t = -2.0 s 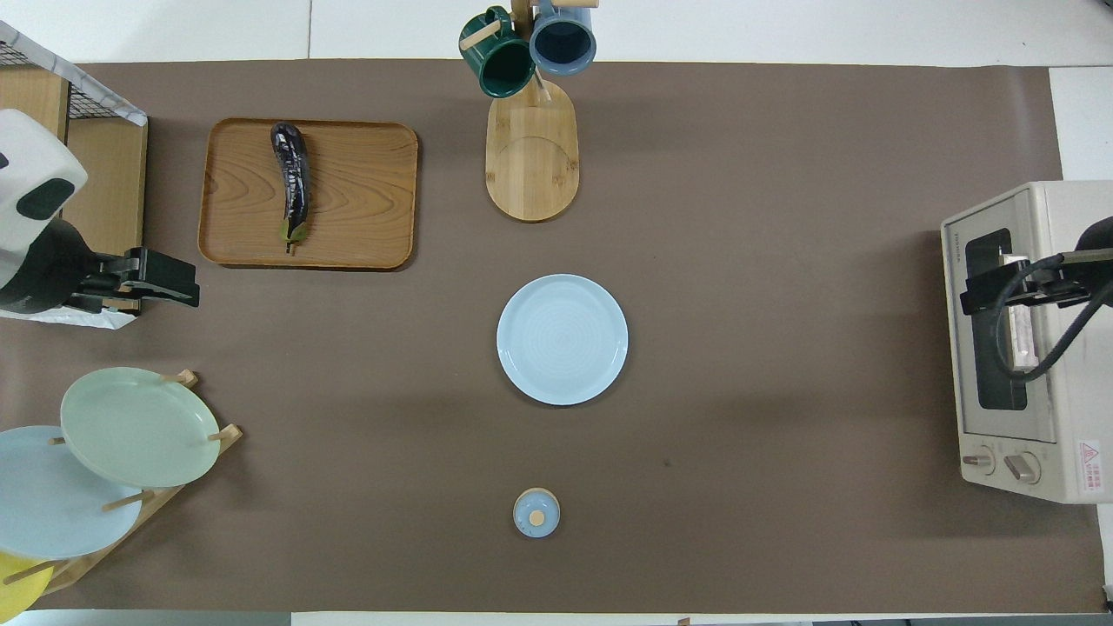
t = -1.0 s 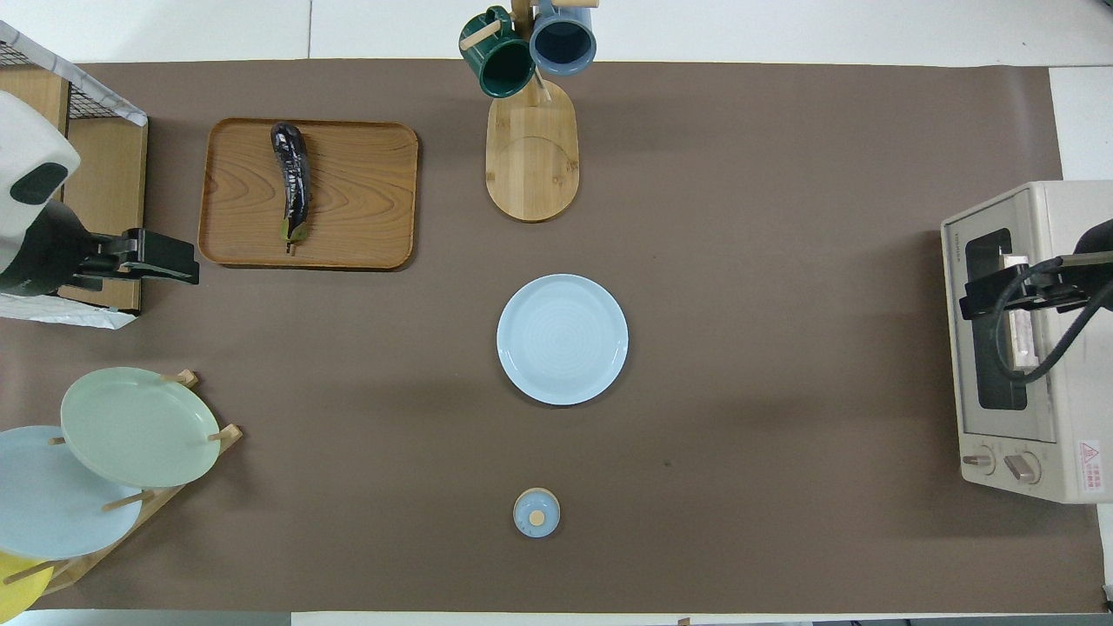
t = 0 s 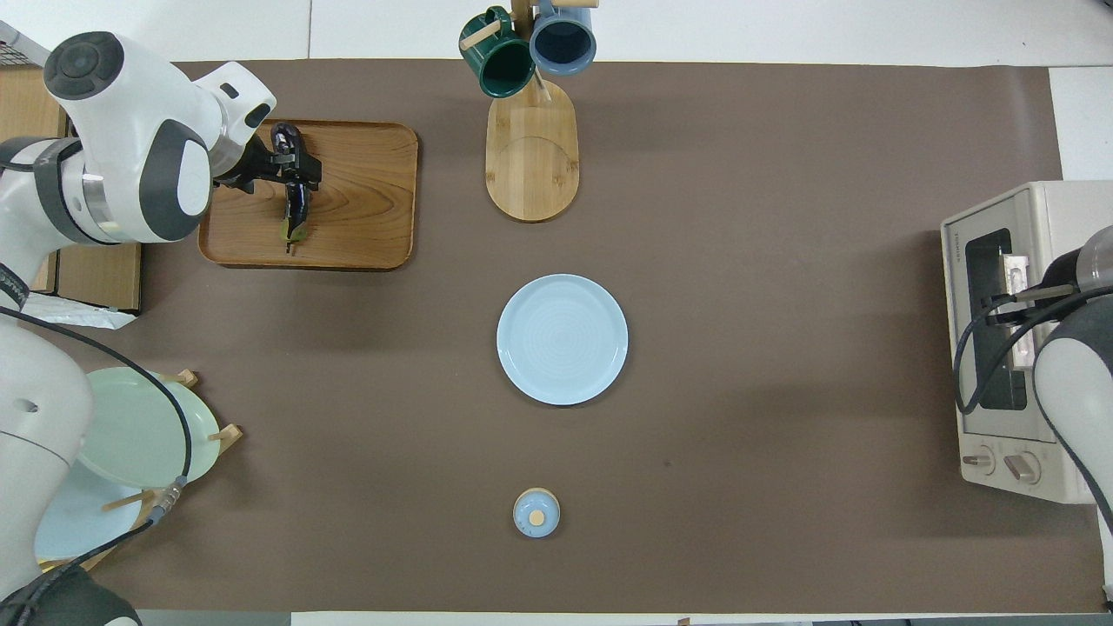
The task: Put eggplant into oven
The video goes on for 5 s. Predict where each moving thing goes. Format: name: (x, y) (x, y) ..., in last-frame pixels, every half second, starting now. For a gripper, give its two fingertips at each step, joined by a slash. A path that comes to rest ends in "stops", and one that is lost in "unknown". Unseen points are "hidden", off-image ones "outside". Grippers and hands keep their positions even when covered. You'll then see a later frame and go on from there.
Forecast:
dark purple eggplant: (292, 183) (292, 183) (294, 183) (267, 159) (373, 206) (506, 293) (555, 327) (565, 331) (572, 332) hidden (572, 332)
toaster oven door with glass window: (998, 318) (998, 318) (996, 318) (940, 321) (908, 325) stops
robot's left gripper: (309, 181)/(249, 184) (323, 188)/(265, 190) (311, 193)/(284, 194) (288, 167)/(268, 171) (394, 219)/(371, 224) (554, 314)/(533, 316) (565, 323)/(546, 324) (572, 322)/(536, 325) (445, 227)/(374, 243) (260, 208)/(181, 219) (212, 262)/(130, 263)
robot's right gripper: (1007, 317)/(1006, 317) (1028, 324)/(1027, 324) (1025, 321)/(1024, 321) (897, 316)/(897, 316) (841, 319)/(841, 319) (828, 324)/(827, 324) (808, 316)/(807, 316) (812, 295)/(773, 297) (758, 287)/(690, 295) (564, 311)/(497, 318) (523, 337)/(468, 346)

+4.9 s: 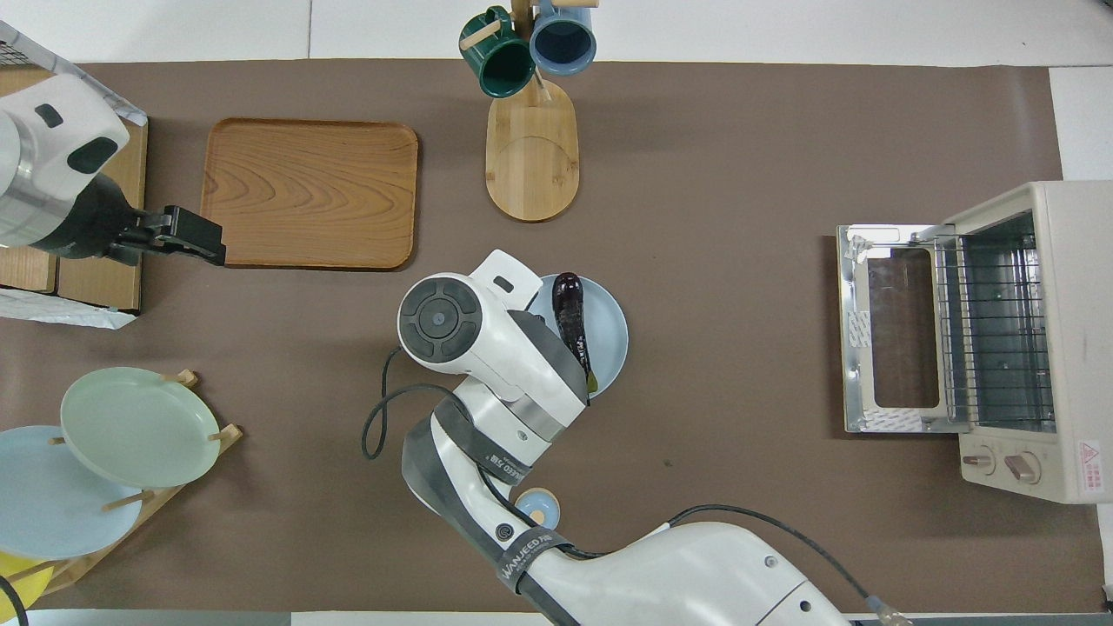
dark purple eggplant: (572, 332) (582, 330) (628, 320) hidden hidden hidden hidden hidden (1010, 313) stops
light blue plate: (562, 339) (571, 337) (610, 327) hidden (990, 318) (988, 317) hidden hidden (1003, 320) stops
robot's left gripper: (216, 249)/(134, 251) (200, 262)/(113, 261) (196, 288)/(107, 284) (194, 277)/(105, 275) (200, 278)/(111, 275) (199, 278)/(110, 275) (191, 277)/(102, 275) stops
robot's right gripper: (524, 332)/(465, 341) (518, 347)/(502, 349) (556, 335)/(555, 336) (734, 304)/(732, 304) (903, 330)/(902, 330) (925, 331)/(924, 331) (928, 326)/(912, 330) (840, 307)/(839, 307) (818, 326)/(817, 326) (819, 332)/(819, 332) (832, 329)/(831, 329)

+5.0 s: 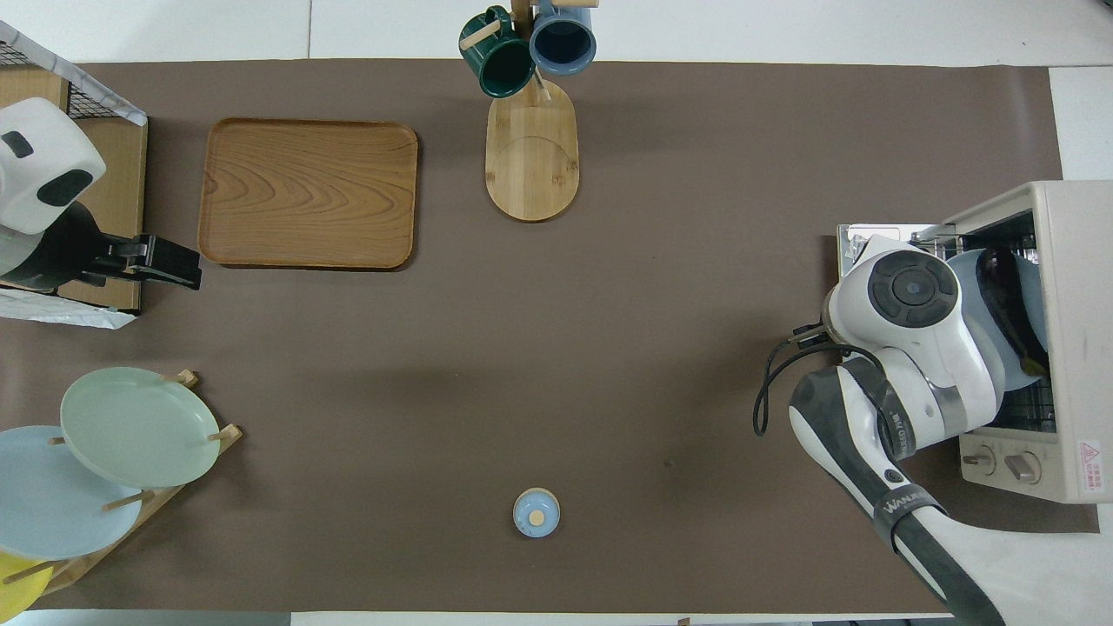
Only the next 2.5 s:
toaster oven door with glass window: (901, 327) (946, 321) (998, 318) stops
robot's right gripper: (832, 329)/(832, 329) (918, 297)/(917, 297) (1010, 308)/(1009, 308) (1021, 298)/(985, 309) (1055, 299)/(971, 325) (1059, 286)/(972, 308)

